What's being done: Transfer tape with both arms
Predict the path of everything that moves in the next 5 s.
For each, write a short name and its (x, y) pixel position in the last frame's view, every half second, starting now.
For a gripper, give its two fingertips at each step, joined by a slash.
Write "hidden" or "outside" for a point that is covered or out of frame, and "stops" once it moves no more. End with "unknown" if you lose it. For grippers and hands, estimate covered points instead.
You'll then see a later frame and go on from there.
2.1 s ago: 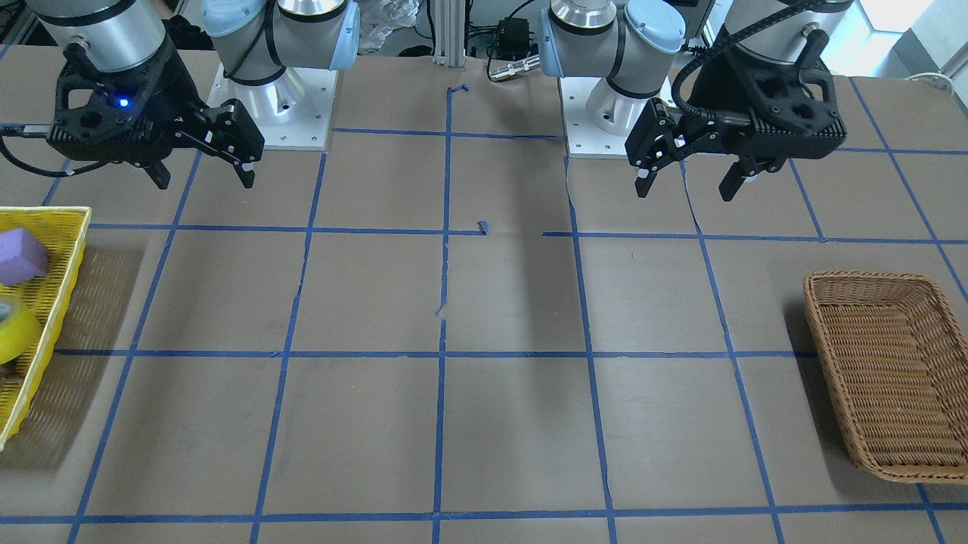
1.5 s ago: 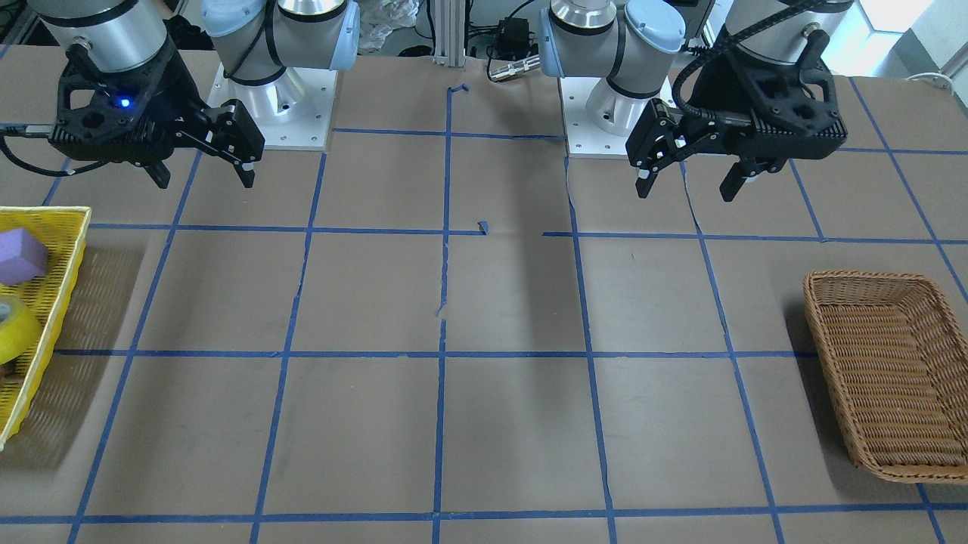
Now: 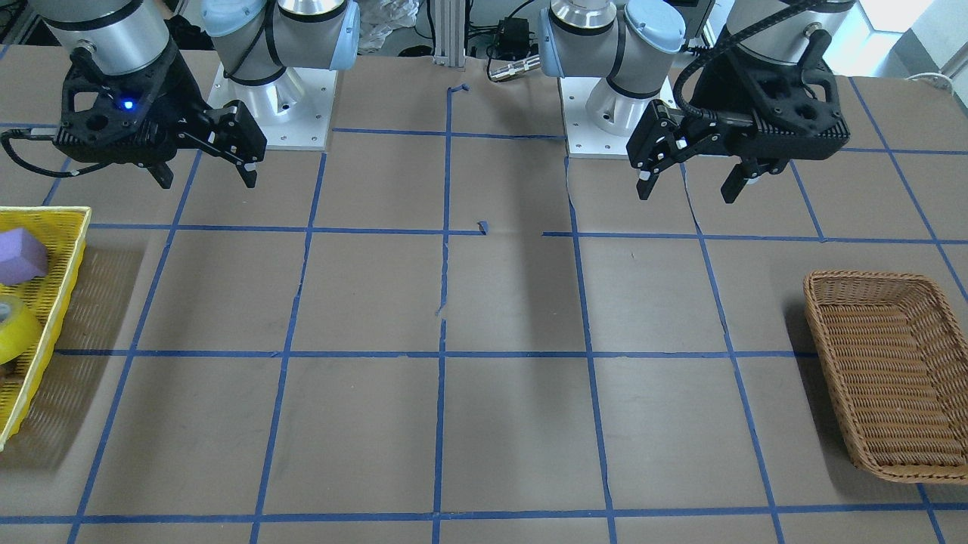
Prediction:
yellow tape roll: (3, 328) (3, 328) (3, 328) (3, 328) (3, 328) (1, 330) (0, 331) (30, 322) (62, 312) (115, 309) (242, 328)
robot's right gripper: (251, 184)/(175, 184) (249, 185)/(173, 183) (140, 244)/(66, 226) outside outside outside outside outside outside (170, 329)/(162, 321) (381, 347)/(374, 336)

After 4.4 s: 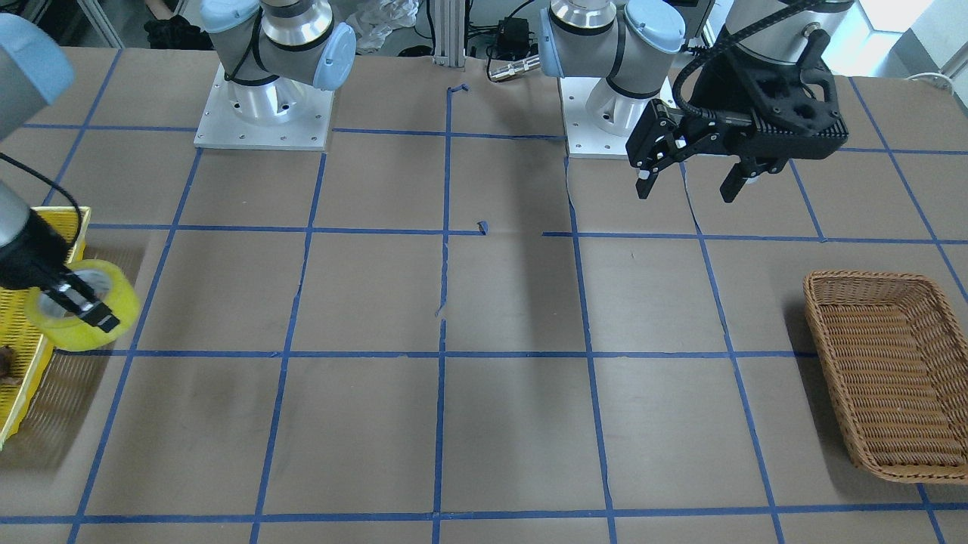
yellow tape roll: (86, 305) (214, 323) (341, 342) (437, 355) (443, 354) (448, 352) (449, 352) (450, 352) (452, 351) (455, 351) (494, 362)
robot's left gripper: (720, 197)/(643, 194) (719, 195)/(642, 192) (719, 195)/(642, 192) (724, 196)/(647, 194) (720, 216)/(645, 214) (703, 248)/(636, 247) (630, 313)/(574, 313) (556, 353)/(495, 351) (517, 347)/(461, 343) (502, 344)/(467, 341) (490, 351)/(478, 351)
robot's right gripper: (120, 326)/(112, 318) (343, 340)/(335, 330) (442, 368)/(436, 356) (453, 377)/(447, 366) (466, 381)/(456, 361) (446, 378)/(413, 333) (333, 323)/(274, 294) (305, 267)/(231, 260) (284, 259)/(207, 258) (278, 243)/(200, 241) (278, 241)/(201, 239)

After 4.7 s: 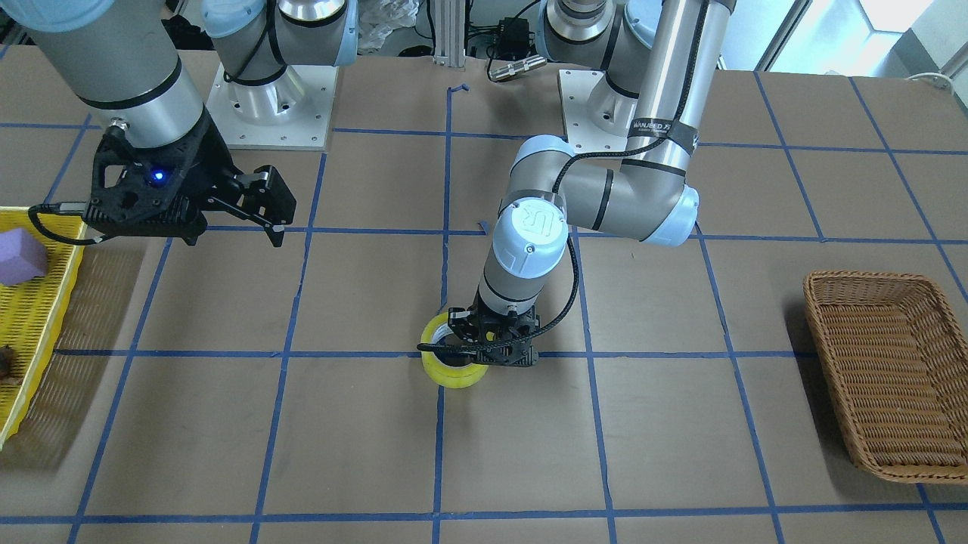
yellow tape roll: (455, 351) (512, 367) (576, 381) (718, 364) (861, 348) (908, 359) (901, 373) stops
robot's left gripper: (494, 345)/(473, 344) (496, 358)/(483, 358) (617, 385)/(603, 384) (845, 364)/(830, 361) (953, 350)/(938, 345) (945, 366)/(931, 361) outside/(917, 366) (914, 376)/(853, 357) (807, 335)/(737, 328) (709, 256)/(633, 257) (692, 190)/(615, 194)

